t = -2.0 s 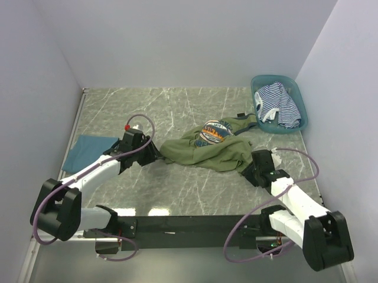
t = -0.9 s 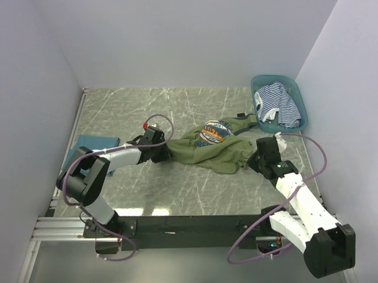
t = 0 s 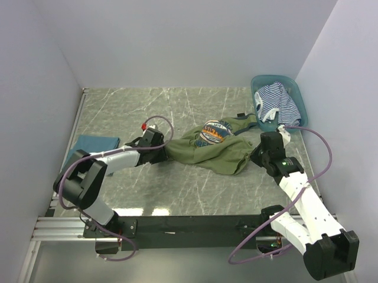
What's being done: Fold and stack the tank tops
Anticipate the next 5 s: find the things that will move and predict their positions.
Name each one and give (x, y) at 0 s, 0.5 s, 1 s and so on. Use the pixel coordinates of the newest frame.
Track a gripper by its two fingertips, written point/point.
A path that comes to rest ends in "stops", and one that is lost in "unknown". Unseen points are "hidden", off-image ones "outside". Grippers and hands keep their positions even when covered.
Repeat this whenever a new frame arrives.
green printed tank top: (214, 145) (214, 145) (213, 144) (213, 132) (209, 124) (190, 105) (181, 65) (184, 111) (184, 144) (185, 147) (185, 147)
robot's left gripper: (162, 160)/(168, 158) (166, 156)/(170, 155) (164, 153)/(164, 153) (135, 97)/(135, 97) (102, 66)/(102, 66) (138, 24)/(138, 24) (94, 1)/(94, 1) (132, 141)/(132, 141) (135, 169)/(135, 169) (132, 173)/(137, 166) (127, 140)/(132, 134)
robot's right gripper: (252, 155)/(252, 155) (252, 155)/(252, 155) (252, 145)/(252, 145) (270, 107)/(270, 107) (317, 75)/(317, 75) (244, 21)/(244, 21) (263, 15)/(263, 15) (239, 140)/(239, 140) (244, 174)/(244, 174) (244, 176)/(252, 182) (194, 173)/(202, 174)

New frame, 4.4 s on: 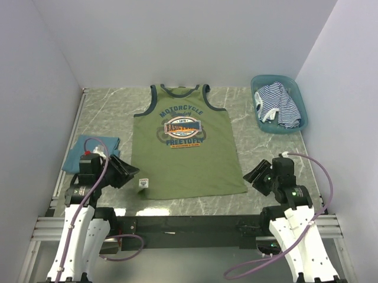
green printed tank top: (185, 147) (185, 147) (185, 147) (185, 147) (185, 147) (186, 148) (189, 148) (189, 148) (184, 150) (183, 151) (192, 151)
robot's left gripper: (133, 175)/(138, 169) (127, 144)/(132, 138) (110, 95)/(117, 90) (111, 95)/(118, 90) (115, 102)/(121, 97) (120, 115)/(126, 110) (133, 141)/(139, 136) (137, 133)/(140, 130) (131, 128)/(131, 128) (129, 123)/(130, 123) (156, 114)/(156, 114)
robot's right gripper: (244, 177)/(252, 184) (207, 174)/(214, 176) (128, 181)/(134, 180) (124, 194)/(129, 192) (125, 198)/(132, 195) (154, 203)/(154, 203) (159, 205)/(159, 205) (155, 207)/(155, 207) (143, 211)/(143, 211) (146, 206)/(146, 206) (173, 198)/(173, 198)

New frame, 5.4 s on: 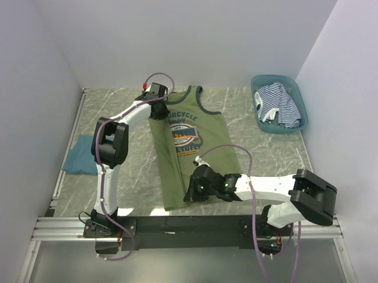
green printed tank top: (195, 151) (195, 152) (196, 152) (196, 152) (182, 151) (178, 151) (178, 151) (179, 151) (180, 151) (186, 155) (187, 157)
robot's left gripper: (165, 117)/(166, 117) (169, 117)/(170, 117) (164, 117)/(172, 114) (161, 116)/(161, 115) (149, 119)/(150, 119) (146, 108)/(153, 104) (180, 139)/(187, 137) (188, 169)/(194, 168) (193, 178)/(200, 178) (210, 206)/(219, 210) (215, 212)/(224, 217)
robot's right gripper: (185, 199)/(185, 199) (191, 199)/(191, 199) (193, 193)/(200, 194) (173, 195)/(179, 194) (143, 209)/(148, 206) (159, 173)/(168, 171) (211, 128)/(220, 130) (206, 114)/(212, 116) (215, 126)/(215, 126) (231, 138)/(231, 138) (232, 132)/(232, 132)

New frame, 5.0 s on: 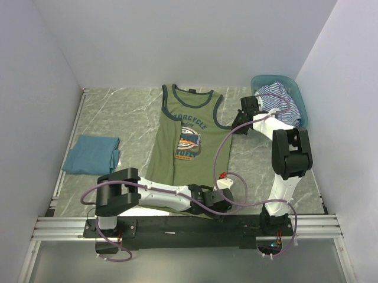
green printed tank top: (187, 157) (187, 157) (187, 155) (185, 151) (181, 151) (181, 151) (181, 151) (181, 151) (181, 151) (183, 150) (186, 151)
robot's left gripper: (215, 212)/(224, 217) (220, 216)/(221, 217) (212, 208)/(212, 208) (190, 201)/(190, 201) (173, 210)/(173, 210) (164, 204)/(174, 203) (147, 184)/(159, 178) (139, 199)/(148, 192) (137, 206)/(147, 199) (146, 201)/(146, 201) (150, 209)/(150, 209)
robot's right gripper: (232, 132)/(232, 132) (233, 131)/(233, 131) (233, 127)/(233, 127) (207, 114)/(207, 114) (188, 123)/(188, 123) (184, 120)/(192, 122) (201, 138)/(208, 139) (191, 202)/(199, 201) (187, 215)/(195, 214) (198, 211)/(198, 211) (206, 225)/(206, 225)

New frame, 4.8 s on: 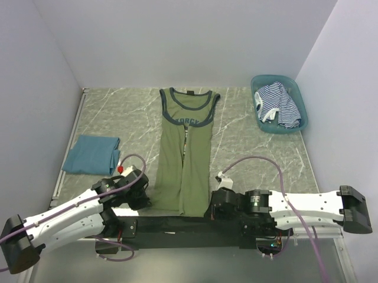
green printed tank top: (185, 152) (187, 147) (188, 139) (188, 134) (188, 134) (188, 134) (188, 134) (189, 146) (190, 160) (190, 149) (190, 139)
robot's left gripper: (150, 204)/(150, 204) (155, 199)/(155, 199) (165, 147)/(165, 147) (157, 130)/(167, 123) (153, 163)/(164, 156) (156, 166)/(165, 160) (162, 169)/(167, 166) (168, 180)/(168, 180) (166, 204)/(166, 204) (172, 168)/(172, 168) (167, 111)/(172, 107)
robot's right gripper: (205, 216)/(205, 216) (205, 214)/(205, 214) (208, 161)/(208, 161) (209, 134)/(219, 136) (208, 170)/(218, 173) (208, 169)/(217, 172) (208, 171)/(211, 172) (214, 180)/(214, 180) (216, 204)/(216, 204) (218, 167)/(218, 167) (212, 112)/(216, 113)

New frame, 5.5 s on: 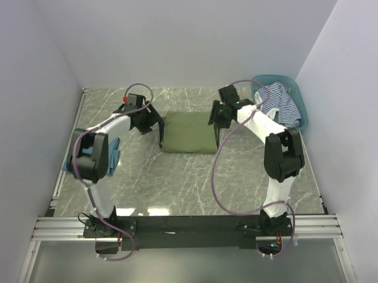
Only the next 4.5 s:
green printed tank top: (189, 133) (189, 133) (189, 133) (189, 133) (186, 135) (166, 140) (133, 145) (113, 146) (104, 148) (103, 150)
robot's left gripper: (152, 129)/(163, 120) (154, 137)/(167, 130) (157, 133)/(170, 128) (163, 133)/(174, 130) (171, 136)/(171, 136) (148, 137)/(148, 137) (117, 133)/(117, 133) (96, 130)/(96, 130) (74, 127)/(94, 126) (114, 120)/(136, 115)
robot's right gripper: (209, 124)/(217, 127) (196, 142)/(204, 143) (198, 145)/(206, 146) (199, 144)/(206, 146) (198, 143)/(206, 145) (196, 132)/(205, 133) (194, 132)/(203, 134) (191, 133)/(200, 134) (192, 136)/(201, 136) (214, 114)/(224, 117)

